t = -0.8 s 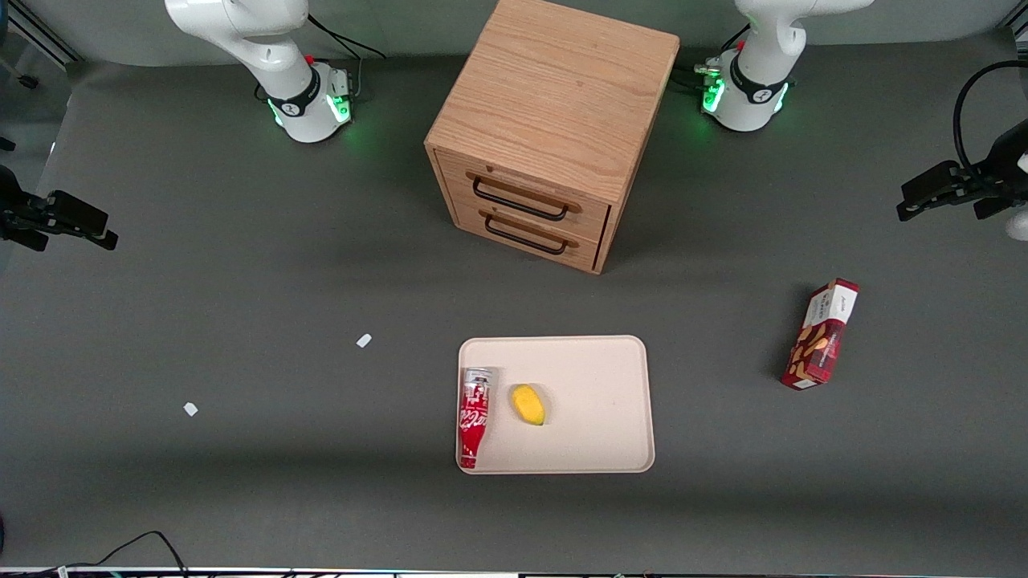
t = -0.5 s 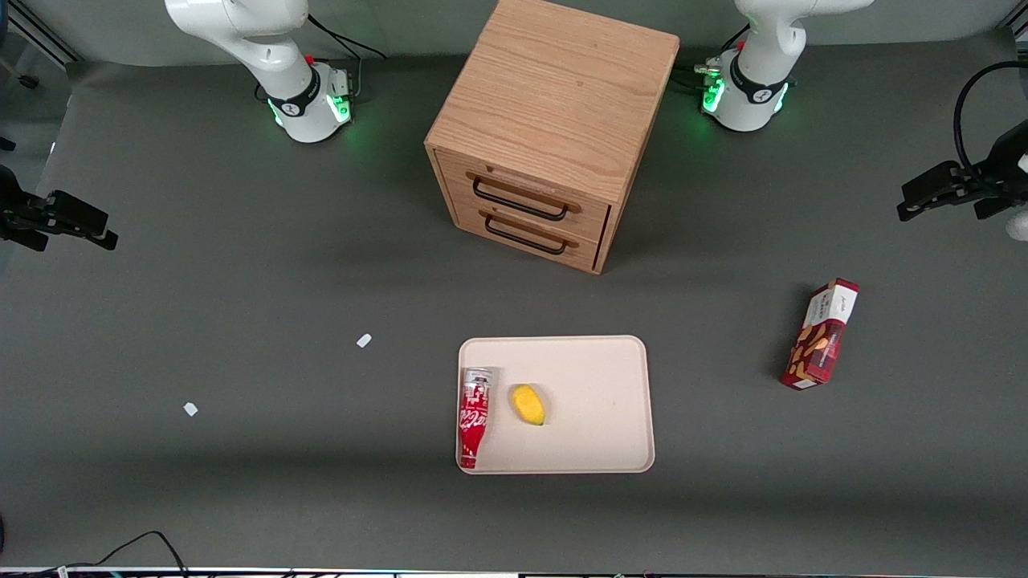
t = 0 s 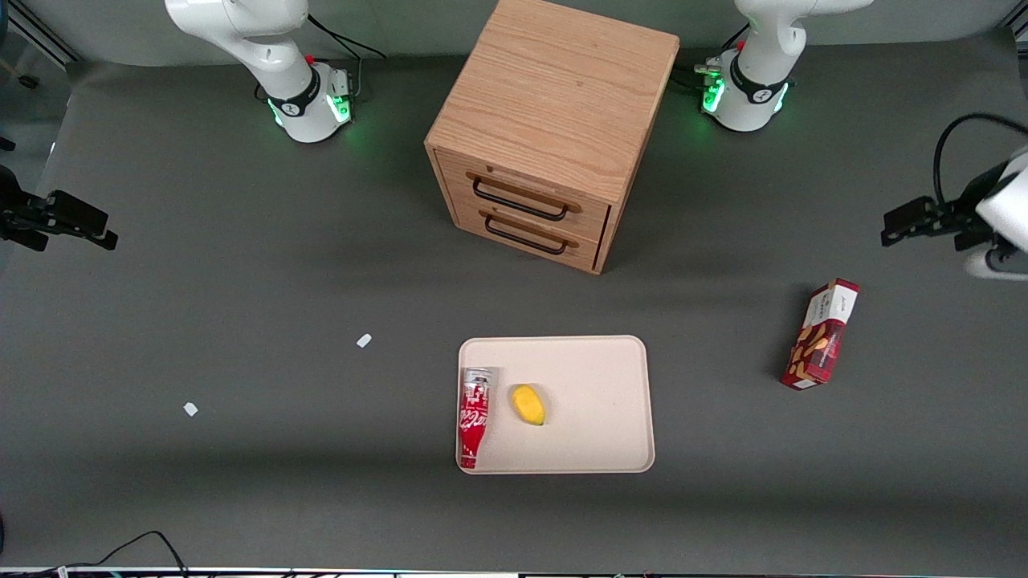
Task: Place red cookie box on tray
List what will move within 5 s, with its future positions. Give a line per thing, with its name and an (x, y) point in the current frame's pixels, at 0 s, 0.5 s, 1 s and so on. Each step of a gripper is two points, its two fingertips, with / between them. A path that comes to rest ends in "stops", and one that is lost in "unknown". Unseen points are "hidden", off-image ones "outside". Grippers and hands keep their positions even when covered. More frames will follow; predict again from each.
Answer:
red cookie box: (821, 334) (821, 334) (821, 334) (821, 334) (825, 334) (835, 334) (782, 346) (715, 361) (648, 376) (636, 385) (633, 390)
gripper: (885, 242)/(953, 246) (853, 310)/(911, 320) (809, 323)/(857, 338) (807, 326)/(839, 337) (813, 332)/(823, 336) (829, 335)/(835, 337) (819, 323)/(826, 324) (702, 341)/(708, 341) (649, 378)/(654, 378) (631, 387)/(637, 387) (631, 391)/(637, 391)

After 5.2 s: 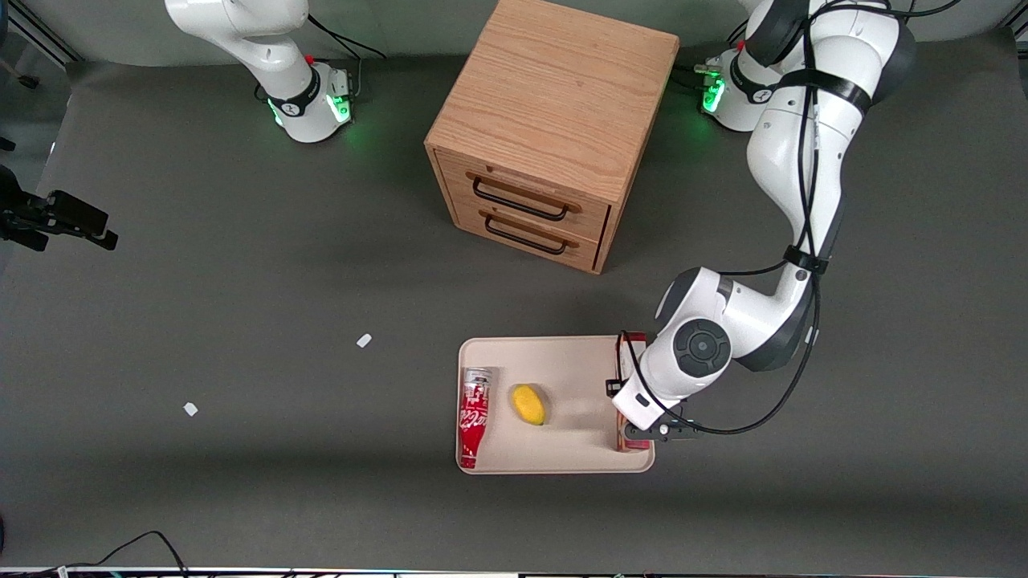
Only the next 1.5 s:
gripper: (624, 396)/(641, 396) (616, 409)/(664, 406) (721, 393)/(777, 382) (846, 314)/(911, 309)

